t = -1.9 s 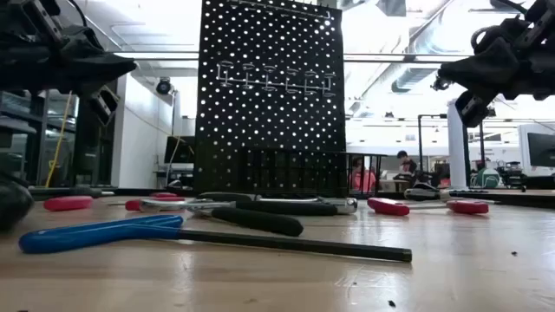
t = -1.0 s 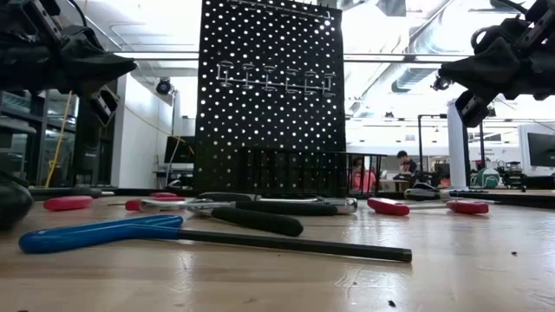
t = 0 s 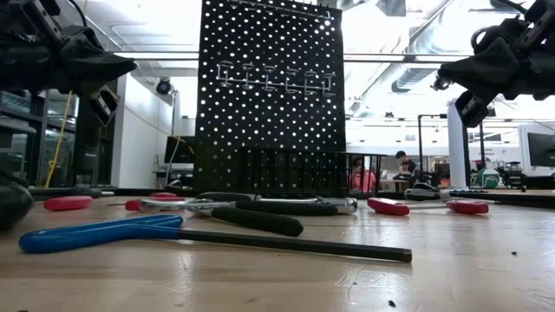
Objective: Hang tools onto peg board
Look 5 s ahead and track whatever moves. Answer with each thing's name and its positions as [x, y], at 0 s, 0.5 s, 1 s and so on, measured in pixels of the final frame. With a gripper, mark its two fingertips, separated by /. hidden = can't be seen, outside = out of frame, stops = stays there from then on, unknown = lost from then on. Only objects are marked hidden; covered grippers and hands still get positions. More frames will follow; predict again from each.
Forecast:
robot's left gripper: [134, 54]/[134, 54] [134, 54]/[134, 54] [134, 54]/[134, 54] [134, 54]/[134, 54] [134, 54]/[134, 54] [134, 54]/[134, 54] [135, 55]/[135, 54] [132, 16]/[132, 16] [135, 1]/[135, 1] [140, 67]/[140, 66] [156, 79]/[156, 79]
robot's right gripper: [440, 73]/[440, 73] [440, 73]/[440, 73] [440, 72]/[440, 72] [440, 72]/[440, 72] [440, 73]/[440, 73] [446, 6]/[446, 6] [459, 21]/[459, 21] [486, 84]/[487, 84] [503, 148]/[490, 161] [425, 178]/[411, 178] [409, 218]/[401, 215]

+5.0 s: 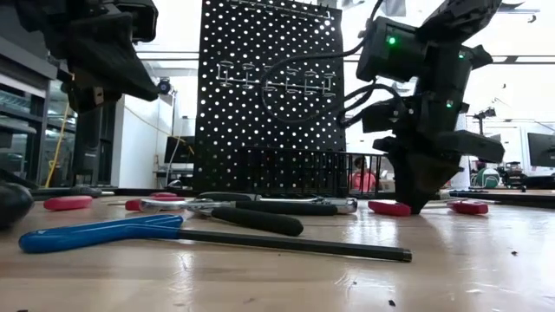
red T-handle hex key: [405, 207] [416, 200] hidden hidden hidden hidden hidden [232, 3] [227, 12] [226, 25] [227, 41]
robot's left gripper: [156, 79]/[156, 79] [200, 40]/[200, 40] outside outside outside outside outside outside outside outside [233, 13]/[234, 12]
robot's right gripper: [409, 218]/[401, 215] [420, 203]/[420, 203] [341, 22]/[341, 22] outside outside outside outside outside outside stops

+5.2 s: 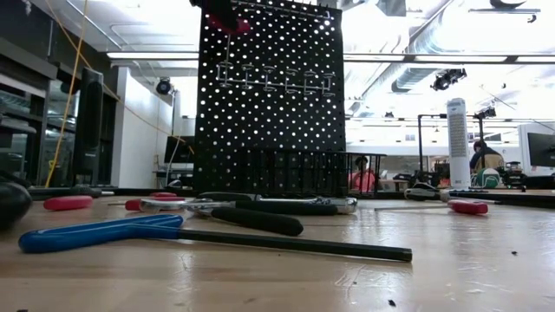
red T-handle hex key: [227, 47] [226, 75] stops
black-handled screwdriver: [12, 203] [12, 203] [12, 203] [12, 203] [15, 203] [33, 177] [52, 35] hidden [236, 3] hidden hidden
robot's left gripper: [233, 21]/[234, 20] [234, 22]/[238, 17] outside [69, 81]/[19, 56] [41, 148]/outside [27, 216]/outside [100, 17]/outside outside outside outside outside

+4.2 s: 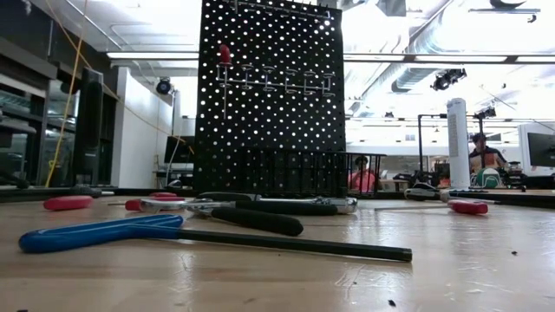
black-handled screwdriver: [236, 3] hidden hidden hidden hidden hidden hidden hidden hidden [327, 3] [325, 5]

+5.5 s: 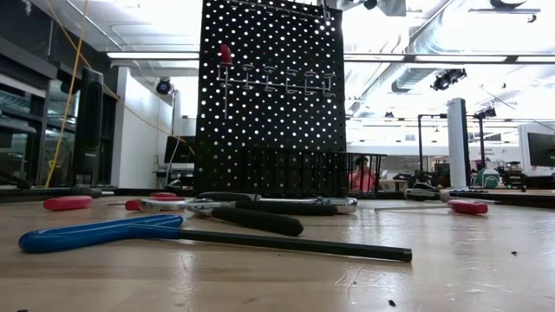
blue-handled hex key: [213, 238] [213, 238] [213, 238] [213, 238] [213, 238] [213, 238] [213, 238] [206, 234] [172, 213] [186, 229] [186, 230]
robot's left gripper: outside outside outside outside [179, 132]/[145, 123] [191, 125]/[137, 99] [209, 211]/[178, 215] [117, 278]/[113, 280] [147, 192]/[147, 192] [143, 115]/[143, 115] [79, 176]/[79, 176]
robot's right gripper: outside outside/[323, 5] outside outside outside outside outside outside outside outside outside

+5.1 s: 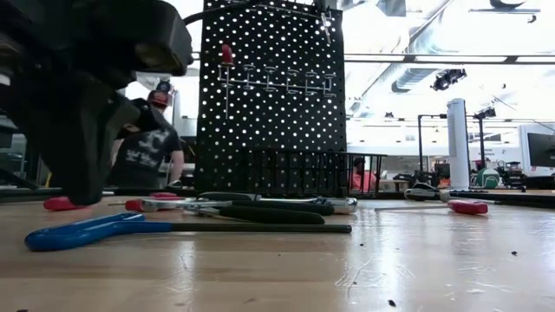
blue-handled hex key: [186, 230] [186, 229] [178, 224] [151, 222] [151, 222] [150, 221] [130, 219] [130, 219] [165, 219] [171, 219] [171, 219]
robot's left gripper: [89, 176]/[89, 176] [78, 223]/[78, 223] [96, 215]/[96, 215] [81, 167]/[81, 167] [44, 193]/[44, 193] [41, 230]/[41, 230] [101, 155]/[101, 155] [114, 186]/[114, 186] [57, 202]/[57, 202] [102, 134]/[102, 134] [107, 173]/[107, 173]
robot's right gripper: outside outside outside/[325, 17] outside/[314, 4] outside/[313, 5] [312, 2]/[314, 30] [272, 30]/[273, 64] [269, 35]/[272, 67] [281, 43]/[282, 74] stops

